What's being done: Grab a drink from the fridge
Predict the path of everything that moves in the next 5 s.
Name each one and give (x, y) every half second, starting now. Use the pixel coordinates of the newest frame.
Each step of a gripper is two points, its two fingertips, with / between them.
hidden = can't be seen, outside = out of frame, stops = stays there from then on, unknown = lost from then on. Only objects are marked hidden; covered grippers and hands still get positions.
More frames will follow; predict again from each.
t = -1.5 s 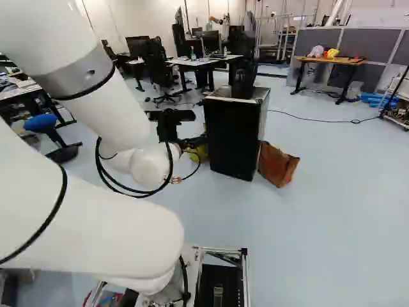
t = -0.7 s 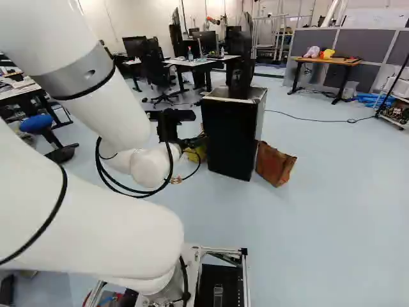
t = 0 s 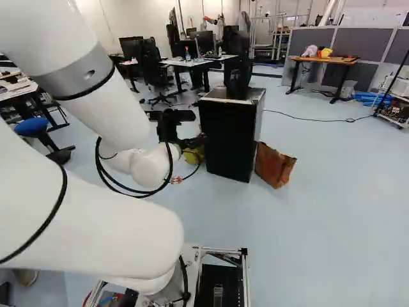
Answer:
black mini fridge door: (227, 141) (225, 144) (223, 146) (220, 148) (220, 151) (220, 154) (219, 156) (218, 159) (217, 162) (222, 163) (222, 164)

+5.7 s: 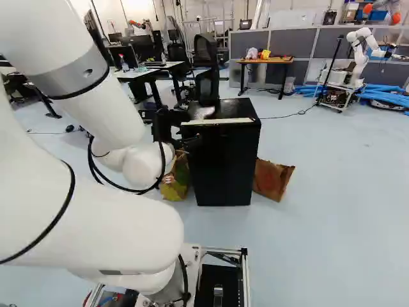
black gripper with orange fingertips: (168, 134)/(200, 136) (166, 134)/(197, 138) (167, 137)/(196, 143) (169, 140)/(196, 149) (166, 140)/(192, 149) (162, 139)/(187, 146) (163, 137)/(186, 144) (163, 134)/(185, 141) (164, 132)/(184, 138) (167, 130)/(186, 136) (171, 128)/(189, 136)

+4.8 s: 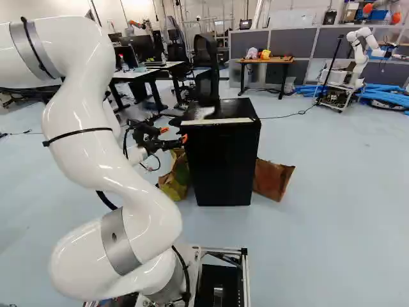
black mini fridge door: (222, 164) (222, 164) (222, 164) (222, 164) (222, 164) (222, 164) (222, 167) (223, 171) (223, 173) (224, 174) (226, 177)
black gripper with orange fingertips: (169, 129)/(187, 136) (174, 128)/(192, 136) (178, 127)/(194, 136) (179, 126)/(195, 135) (181, 125)/(196, 135) (182, 125)/(198, 136) (184, 130)/(199, 141) (183, 137)/(198, 148) (183, 144)/(200, 153) (186, 146)/(203, 157) (191, 151)/(208, 164)

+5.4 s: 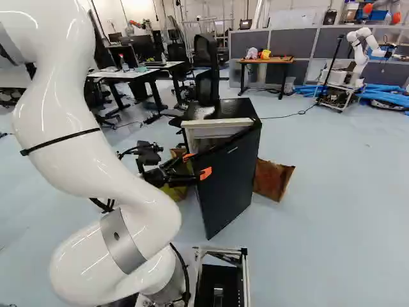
black mini fridge door: (228, 179) (232, 183) (237, 187) (241, 189) (243, 191) (247, 192) (253, 193) (260, 194) (269, 193) (277, 192) (285, 190)
black gripper with orange fingertips: (196, 155)/(212, 169) (207, 162)/(220, 180) (218, 168)/(227, 191) (228, 171)/(231, 201) (238, 176)/(232, 210) (249, 174)/(237, 207) (260, 171)/(243, 202) (270, 168)/(251, 197) (280, 163)/(260, 190) (286, 157)/(269, 184) (292, 151)/(278, 178)

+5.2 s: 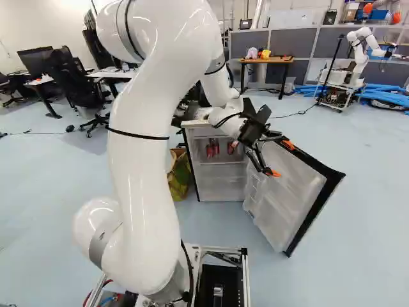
black gripper with orange fingertips: (295, 149)/(281, 175) (284, 140)/(282, 168) (271, 133)/(277, 158) (258, 126)/(272, 147) (244, 120)/(265, 135) (232, 118)/(256, 130) (217, 125)/(245, 133) (202, 136)/(231, 141) (196, 146)/(224, 148) (199, 150)/(225, 152) (203, 153)/(226, 155)

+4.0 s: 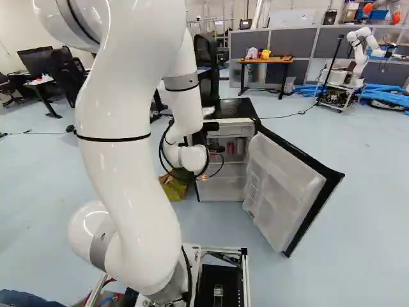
black gripper with orange fingertips: (196, 146)/(224, 148) (199, 150)/(225, 152) (203, 153)/(226, 155) (206, 156)/(228, 158) (208, 158)/(228, 160) (208, 158)/(227, 159) (209, 156)/(227, 158) (209, 155)/(227, 156) (210, 154)/(227, 155) (212, 153)/(224, 154) (213, 153)/(222, 153)

